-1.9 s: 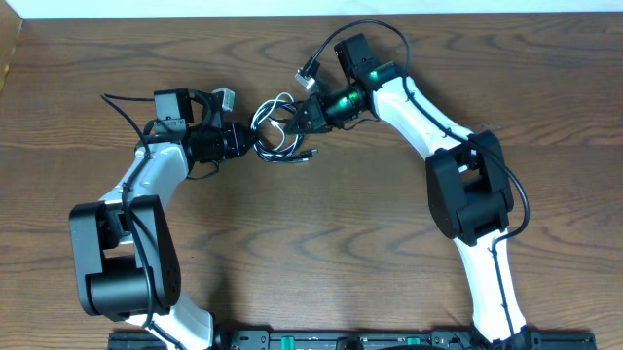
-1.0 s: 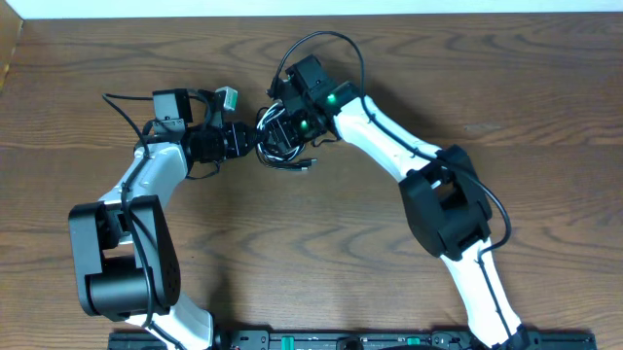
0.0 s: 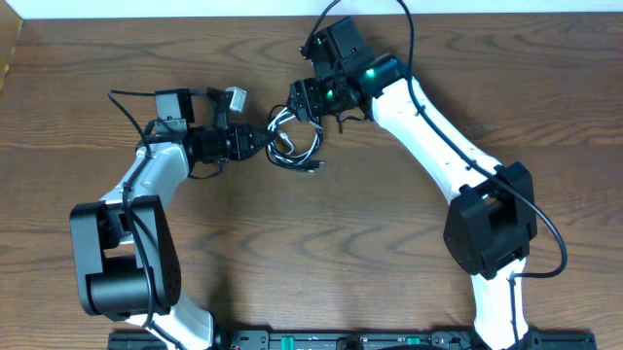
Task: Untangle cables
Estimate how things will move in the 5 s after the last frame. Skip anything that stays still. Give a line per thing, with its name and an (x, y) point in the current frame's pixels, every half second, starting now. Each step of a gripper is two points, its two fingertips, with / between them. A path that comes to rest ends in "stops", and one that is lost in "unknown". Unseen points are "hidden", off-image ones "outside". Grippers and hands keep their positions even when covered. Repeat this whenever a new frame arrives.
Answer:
black cable: (294, 143) (300, 148) (293, 157) (287, 167) (287, 172) (287, 172) (286, 170) (285, 168) (283, 143) (280, 134) (277, 138)
white cable: (293, 137) (301, 144) (296, 150) (291, 158) (291, 162) (291, 162) (291, 161) (290, 158) (285, 136) (280, 127) (276, 129)
robot's left gripper: (272, 135)/(273, 135) (283, 137)/(284, 137) (278, 136)/(279, 137) (268, 136)/(271, 136) (261, 138)/(268, 137) (258, 147)/(266, 145) (262, 147)/(271, 145) (242, 145)/(257, 138) (251, 134)/(260, 131) (253, 133)/(262, 131) (248, 135)/(257, 133)
robot's right gripper: (289, 106)/(319, 100) (299, 107)/(327, 103) (308, 132)/(321, 129) (302, 149)/(312, 145) (303, 148)/(310, 145) (311, 145)/(324, 140) (302, 155)/(314, 150) (308, 151)/(308, 151) (306, 114)/(306, 114) (299, 115)/(299, 115) (297, 120)/(297, 120)

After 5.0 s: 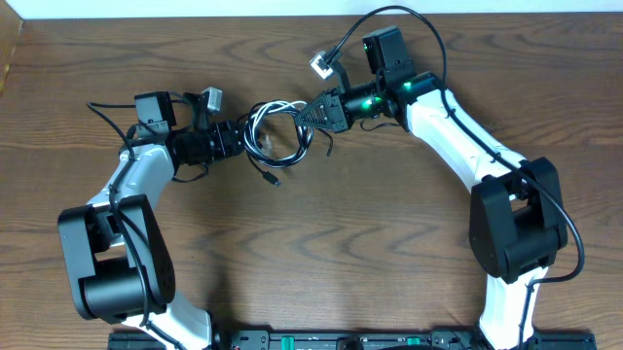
black cable: (277, 138) (280, 140) (285, 137) (290, 129) (289, 128) (288, 131) (291, 133) stops
white cable: (276, 129) (280, 132) (284, 129) (288, 121) (288, 121) (287, 125) (289, 128) stops
robot's left gripper: (248, 135)/(257, 133) (214, 156)/(226, 147) (246, 139)/(249, 135) (260, 139)/(263, 137) (275, 140)/(279, 139) (275, 140)/(276, 140) (274, 141)/(274, 141) (284, 142)/(285, 142) stops
robot's right gripper: (297, 120)/(297, 120) (299, 125)/(299, 125) (305, 121)/(305, 121) (311, 113)/(311, 113) (307, 116)/(307, 116) (302, 117)/(311, 117) (304, 109)/(314, 113) (286, 111)/(294, 116) (284, 103)/(294, 110) (279, 106)/(287, 113) (288, 111)/(289, 113)

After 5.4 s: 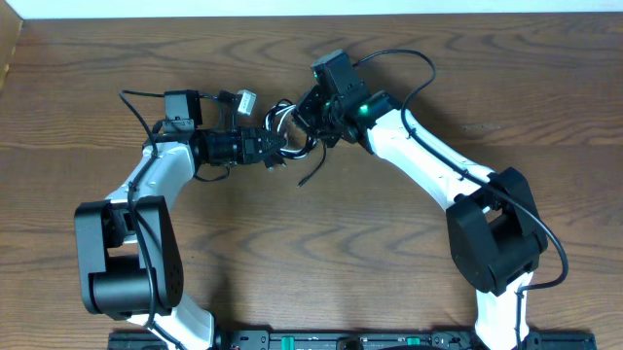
black cable: (292, 136) (292, 136) (298, 135) (304, 134) (306, 135) (307, 137) (306, 139) (306, 141) (305, 142) stops
white cable: (290, 130) (290, 130) (298, 131) (306, 131) (308, 133) (309, 135) (309, 137) (309, 139) stops
robot's left gripper: (284, 140)/(285, 140) (284, 140)/(285, 140) (284, 140)/(285, 140) (292, 145)/(292, 145) stops
robot's right gripper: (295, 119)/(296, 121) (288, 120)/(289, 120) (315, 101)/(327, 107) (331, 100)/(348, 103) (338, 110)/(347, 108) (325, 122)/(333, 119) (329, 119)/(336, 120) (312, 134)/(319, 134) (346, 111)/(355, 112) (337, 120)/(349, 118) (320, 131)/(329, 128)

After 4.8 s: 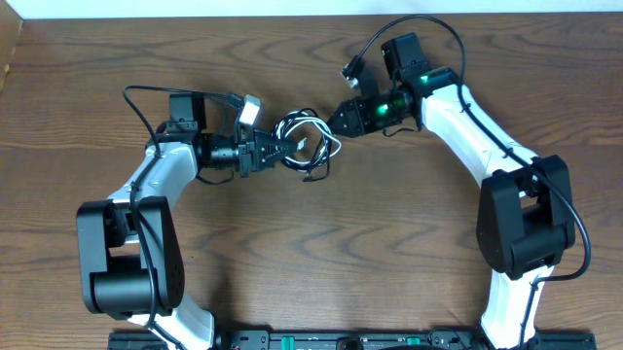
black cable: (302, 144) (305, 152) (300, 157) (290, 162) (280, 166) (278, 162) (277, 156) (276, 156) (275, 155) (280, 156) (284, 157)
white cable: (306, 141) (307, 147) (301, 152) (289, 155) (277, 158) (278, 156) (282, 152) (278, 150) (280, 151) (284, 150) (288, 150)
robot's left gripper: (295, 145)/(295, 146) (295, 145)/(296, 146) (295, 145)/(295, 146) (294, 145)/(294, 146) (290, 142)/(291, 142) (281, 140)/(282, 140) stops
robot's right gripper: (325, 128)/(336, 126) (314, 134)/(320, 131) (318, 159)/(327, 157) (305, 166)/(313, 164) (275, 172)/(284, 173) (284, 165)/(289, 166) (294, 164)/(301, 164) (288, 152)/(292, 152) (290, 155)/(293, 154) (301, 151)/(304, 150) (298, 147)/(303, 145)

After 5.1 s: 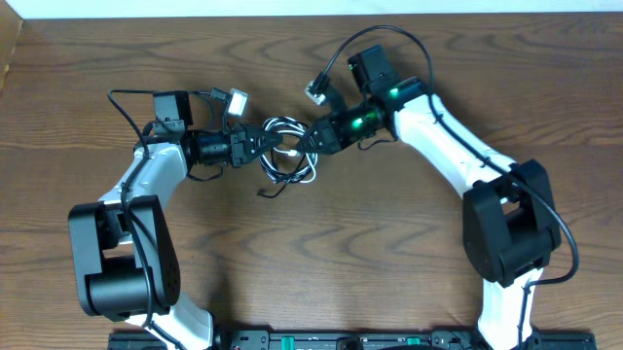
black cable: (285, 157) (282, 155) (283, 161) (277, 163) (271, 160) (275, 160) (277, 161) (277, 161) (277, 161) (277, 160) (275, 154)
white cable: (289, 150) (286, 151) (286, 151) (275, 149) (268, 148) (276, 152) (281, 154) (281, 156) (281, 156) (281, 154) (279, 147)
robot's left gripper: (280, 136)/(281, 137) (281, 137)/(281, 137) (263, 145)/(264, 144) (249, 154)/(251, 153) (245, 149)/(248, 148) (260, 150)/(263, 149) stops
robot's right gripper: (297, 149)/(303, 146) (298, 146)/(319, 140) (311, 150)/(341, 145) (309, 155)/(339, 151) (336, 151)/(368, 145) (309, 153)/(335, 147) (299, 170)/(318, 171) (303, 154)/(328, 156) (278, 184)/(298, 186) (289, 183)/(298, 185) (287, 169)/(287, 169)

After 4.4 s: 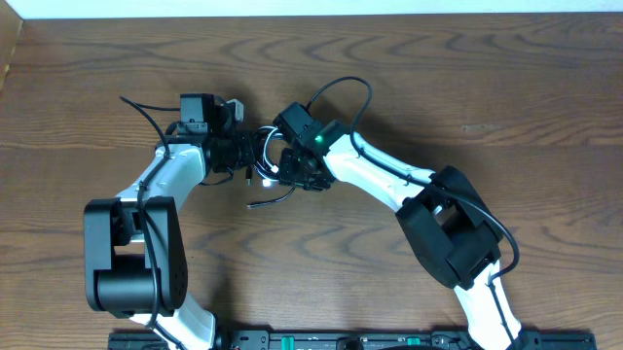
black cable: (277, 161) (275, 155) (273, 148) (273, 135) stops
white cable: (281, 156) (280, 149) (277, 140) (273, 127) (274, 129) (276, 131) (277, 133) (278, 135) (279, 137) (281, 137) (292, 135)
robot's left gripper: (259, 150)/(262, 149) (260, 149)/(261, 149) (263, 148)/(265, 147) (269, 148)/(270, 147) (276, 149)/(277, 149) (278, 150)/(280, 150) (279, 150)/(280, 150) (294, 150)/(294, 150) (277, 143)/(278, 144) stops
robot's right gripper: (284, 180)/(300, 184) (289, 178)/(289, 178) (286, 142)/(286, 142) (284, 108)/(284, 108) (296, 94)/(296, 94) (292, 110)/(292, 110) (280, 124)/(280, 124) (273, 138)/(273, 138) (269, 147)/(285, 145) (287, 137)/(311, 134) (323, 128)/(347, 126)

